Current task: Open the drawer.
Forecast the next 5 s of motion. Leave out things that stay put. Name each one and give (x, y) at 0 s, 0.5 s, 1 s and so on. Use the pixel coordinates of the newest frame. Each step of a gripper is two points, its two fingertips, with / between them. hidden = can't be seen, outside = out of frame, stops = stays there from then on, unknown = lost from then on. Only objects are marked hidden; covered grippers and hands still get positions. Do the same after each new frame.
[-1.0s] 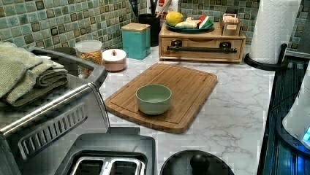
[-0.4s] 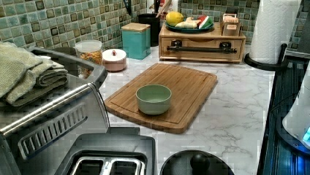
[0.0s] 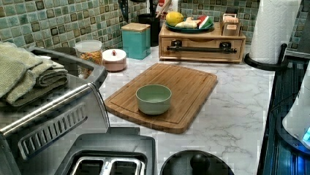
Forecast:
black robot gripper: (127, 22)/(153, 16) (149, 37)/(161, 29) (163, 35)/(187, 22) (175, 32)/(199, 21) (191, 42)/(214, 29) (190, 44)/(213, 33) (189, 50)/(204, 39) (188, 55)/(195, 44) (192, 62)/(196, 50) (196, 67)/(199, 56) (197, 71)/(199, 60)

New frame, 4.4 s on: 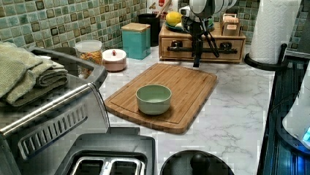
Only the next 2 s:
wooden drawer with black handle: (201, 46) (202, 49) (203, 52) (204, 55) (204, 59)
black robot gripper: (196, 67)/(199, 55) (196, 71)/(199, 60) (197, 74)/(199, 64) (197, 79)/(199, 69) (195, 84)/(198, 74)

